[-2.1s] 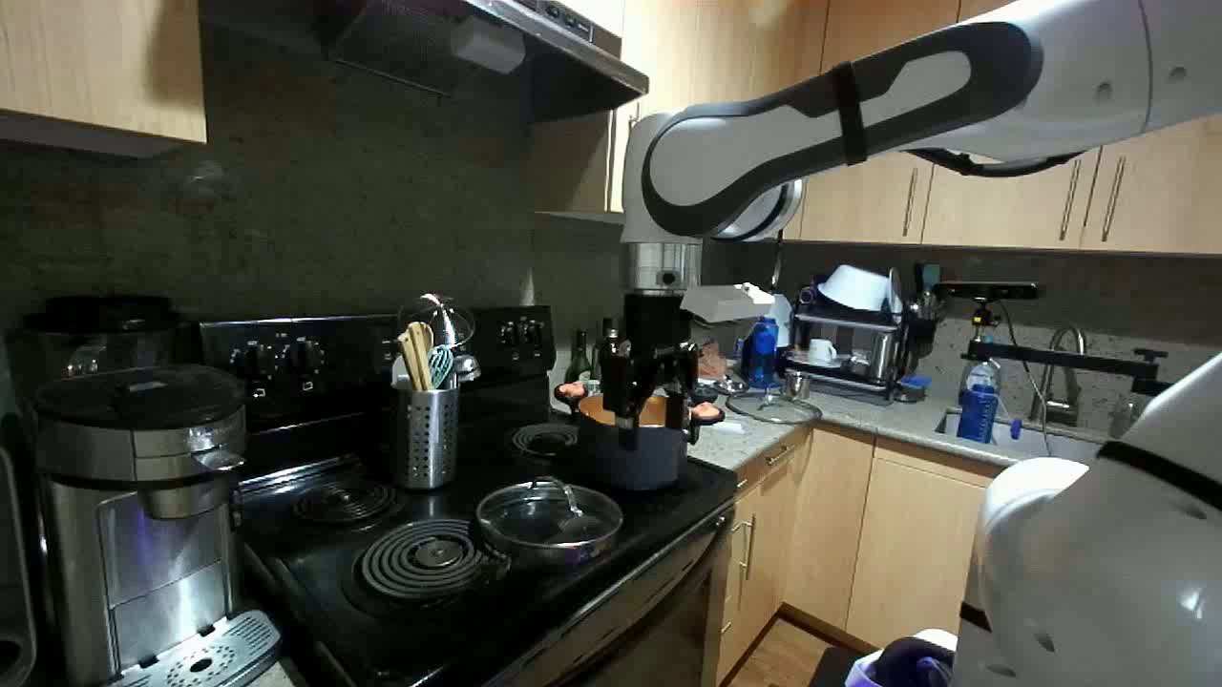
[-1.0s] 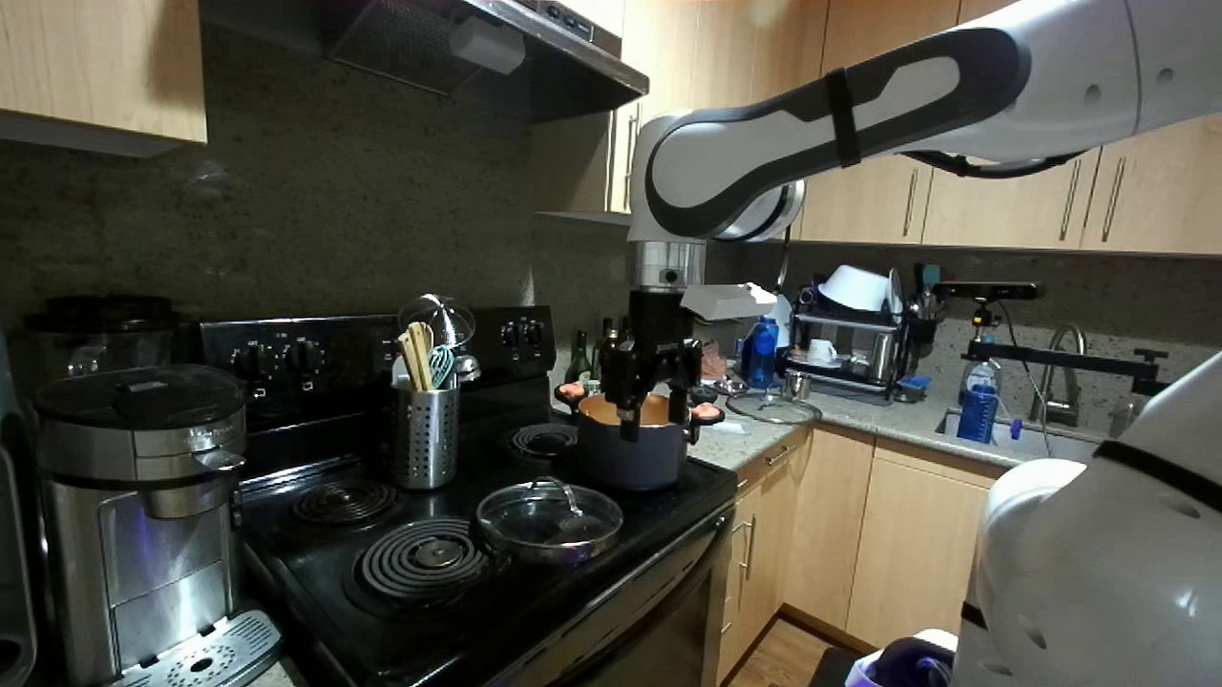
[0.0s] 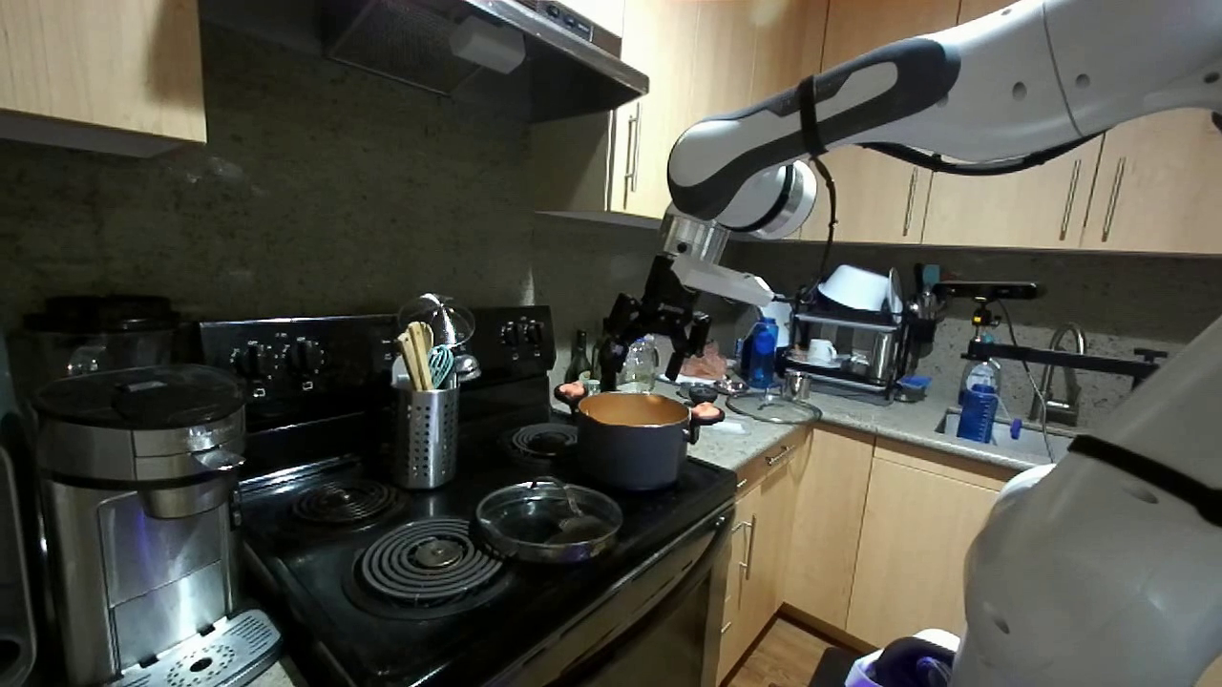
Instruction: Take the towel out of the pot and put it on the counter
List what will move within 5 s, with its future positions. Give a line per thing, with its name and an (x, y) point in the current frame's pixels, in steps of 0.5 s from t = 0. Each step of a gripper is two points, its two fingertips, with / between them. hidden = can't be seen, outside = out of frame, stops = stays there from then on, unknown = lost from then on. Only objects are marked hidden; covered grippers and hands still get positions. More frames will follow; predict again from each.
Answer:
gripper: (666, 377)/(617, 370) (663, 374)/(614, 366) (643, 353)/(594, 338) (634, 345)/(586, 330) (627, 340)/(580, 324) (625, 348)/(580, 333) (638, 377)/(597, 364) (648, 394)/(608, 381) (651, 408)/(613, 393) (651, 412)/(612, 397) (641, 424)/(603, 411)

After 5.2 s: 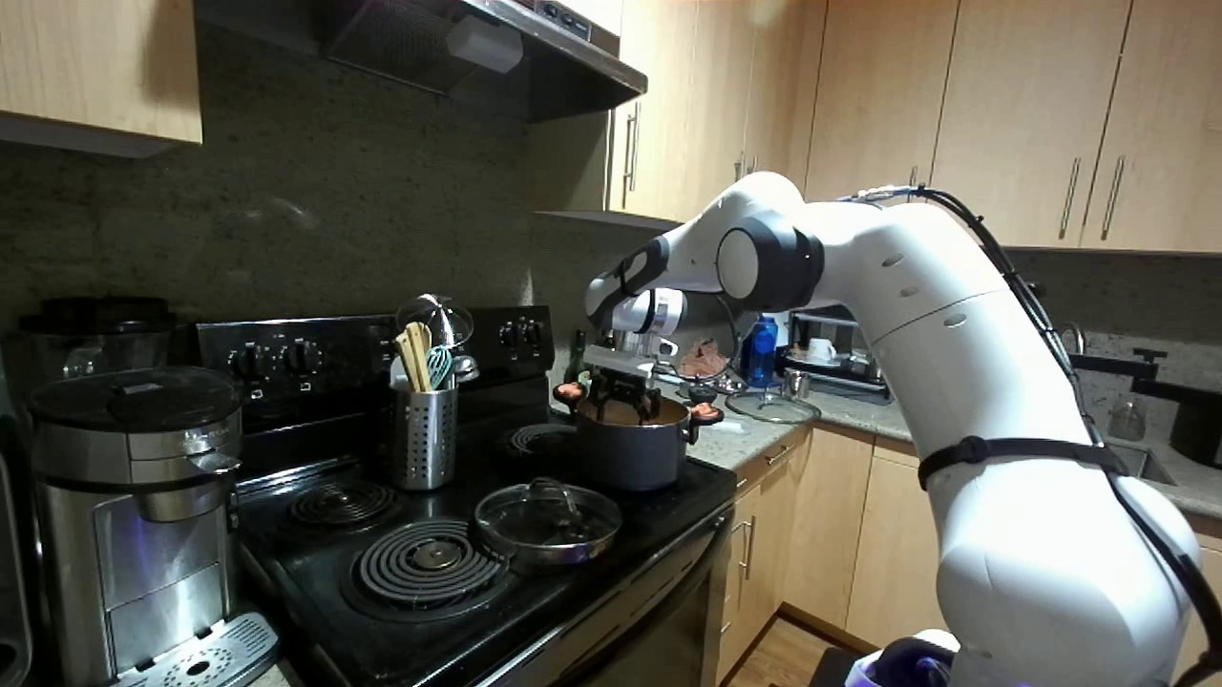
white striped towel: hidden hidden hidden hidden (626, 429) (631, 412) (641, 392) (668, 367) (683, 367) (684, 386) (685, 395)
gripper: (639, 434)/(602, 423) (648, 464)/(610, 456) (641, 463)/(622, 460) (633, 456)/(627, 455) (629, 427)/(624, 426) (633, 396)/(628, 394) (647, 366)/(642, 364) (674, 328)/(669, 325) (693, 336)/(688, 334) (690, 357)/(686, 355) (700, 373)/(695, 370)

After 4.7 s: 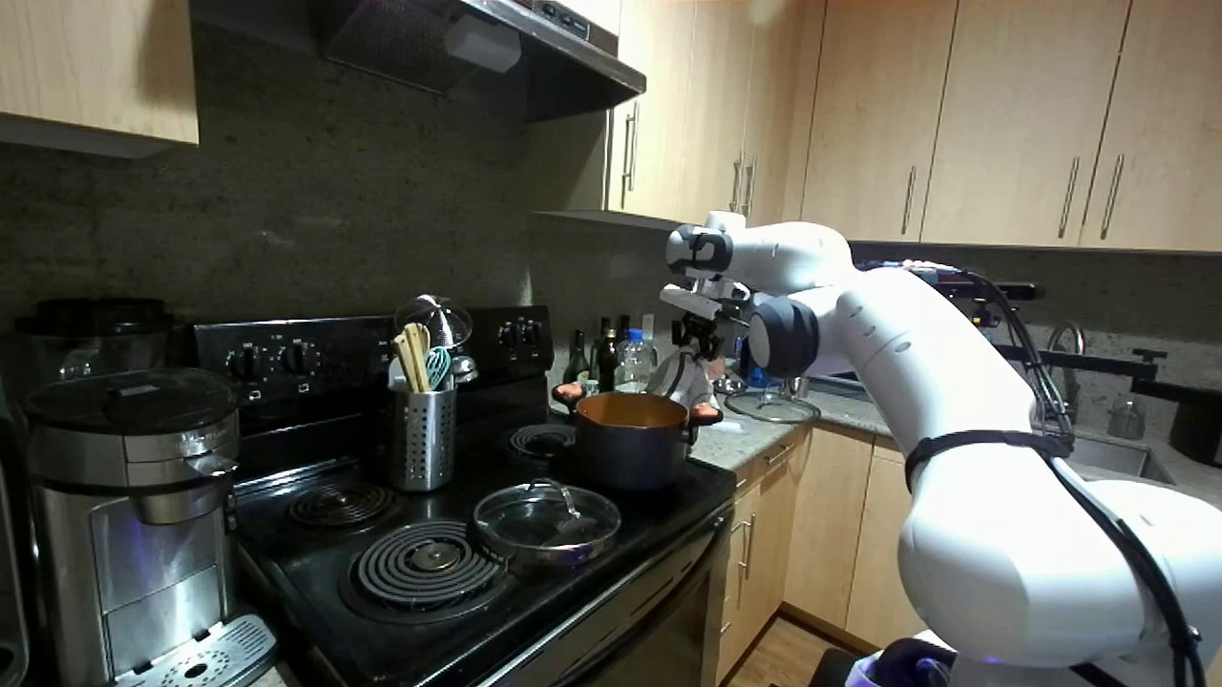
white striped towel: (684, 393) (686, 397) (689, 400) (693, 409) (699, 428) (704, 447) stops
gripper: (692, 365)/(688, 363) (703, 380)/(699, 378) (701, 385)/(698, 382) (699, 376)/(691, 369) (702, 376)/(684, 361) (693, 342)/(670, 325) (675, 318)/(647, 301) (656, 319)/(621, 306) (650, 311)/(611, 304) (644, 307)/(604, 304) (653, 310)/(614, 313)

